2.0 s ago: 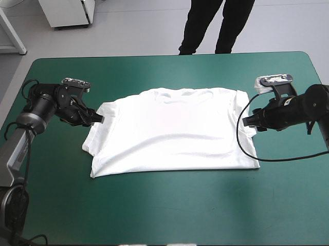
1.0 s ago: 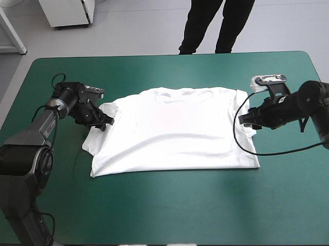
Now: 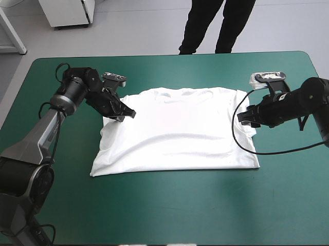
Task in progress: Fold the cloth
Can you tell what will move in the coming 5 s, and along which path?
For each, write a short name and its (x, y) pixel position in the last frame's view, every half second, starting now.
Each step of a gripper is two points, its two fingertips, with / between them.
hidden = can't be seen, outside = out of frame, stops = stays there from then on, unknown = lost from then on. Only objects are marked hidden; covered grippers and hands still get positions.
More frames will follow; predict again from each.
left gripper: (121, 121)/(121, 118) (129, 126)/(128, 121) (122, 134)/(121, 125) (96, 152)/(99, 139) (96, 174)/(98, 162) (103, 172)/(102, 162) (104, 169)/(103, 160) (104, 168)/(102, 160) (104, 168)/(102, 161) (104, 167)/(104, 164) (97, 162)/(97, 159)
right gripper: (243, 125)/(247, 110) (243, 125)/(246, 111) (245, 129)/(247, 115) (250, 140)/(248, 127) (253, 157)/(249, 143) (255, 155)/(253, 141) (256, 154)/(254, 140) (252, 159)/(251, 144) (247, 160)/(248, 149) (249, 161)/(250, 155) (255, 155)/(256, 151)

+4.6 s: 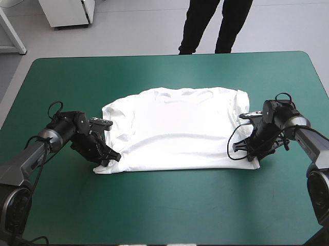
left gripper: (105, 167)/(104, 164) (95, 160)/(95, 158) (89, 154)/(89, 151) (90, 139)/(90, 137) (95, 130)/(96, 127) (99, 130)/(99, 127) (96, 132)/(98, 126) (93, 135)/(97, 126) (109, 125)/(112, 110) (133, 118)/(135, 107) (160, 113)/(160, 108)
right gripper: (250, 161)/(250, 157) (257, 153)/(257, 149) (262, 143)/(262, 140) (258, 121)/(258, 118) (249, 112)/(249, 109) (244, 110)/(244, 106) (242, 109)/(243, 103) (240, 109)/(242, 100) (265, 125)/(264, 112) (276, 133)/(275, 119) (284, 139)/(283, 124)

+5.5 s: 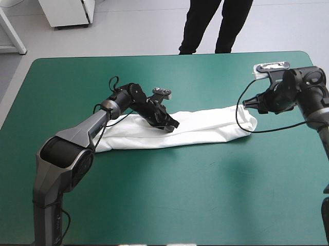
white T-shirt: (175, 129) (175, 129) (174, 129) (173, 129) (172, 129) (173, 126) (174, 124) (173, 123) (160, 123) (149, 126) (142, 128)
left gripper: (171, 132)/(171, 129) (174, 132)/(174, 129) (174, 132)/(174, 129) (174, 132)/(174, 129) (174, 132)/(174, 129) (174, 132)/(174, 129) (173, 130)/(173, 127) (160, 111)/(161, 108) (139, 92)/(141, 87) (128, 85)/(130, 78) (123, 82)/(126, 75)
right gripper: (260, 113)/(258, 99) (251, 114)/(254, 102) (246, 116)/(248, 107) (241, 119)/(243, 112) (236, 121)/(238, 117) (236, 107)/(237, 103) (234, 101)/(235, 97) (227, 99)/(227, 95) (190, 98)/(190, 94) (153, 108)/(153, 104) (131, 118)/(131, 114)

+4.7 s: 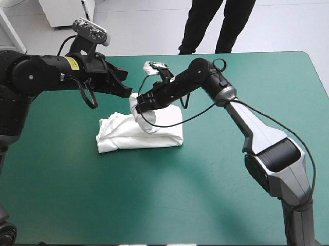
white T-shirt: (144, 127) (140, 129) (139, 130) (139, 130) (139, 130) (139, 130) (139, 130) (138, 130) (140, 131) (201, 117) (260, 120)
left gripper: (123, 82)/(126, 75) (123, 82)/(126, 75) (123, 82)/(125, 74) (113, 78)/(116, 70) (110, 81)/(113, 74) (109, 87)/(112, 80) (109, 92)/(112, 86) (107, 92)/(111, 85) (100, 90)/(103, 83) stops
right gripper: (137, 112)/(137, 108) (127, 123)/(127, 119) (120, 116)/(119, 109) (162, 86)/(163, 76) (173, 91)/(176, 81) (173, 108)/(176, 98) (171, 123)/(175, 114) (163, 128)/(164, 123) (169, 130)/(170, 126) (228, 119)/(229, 116) (289, 125)/(290, 122)

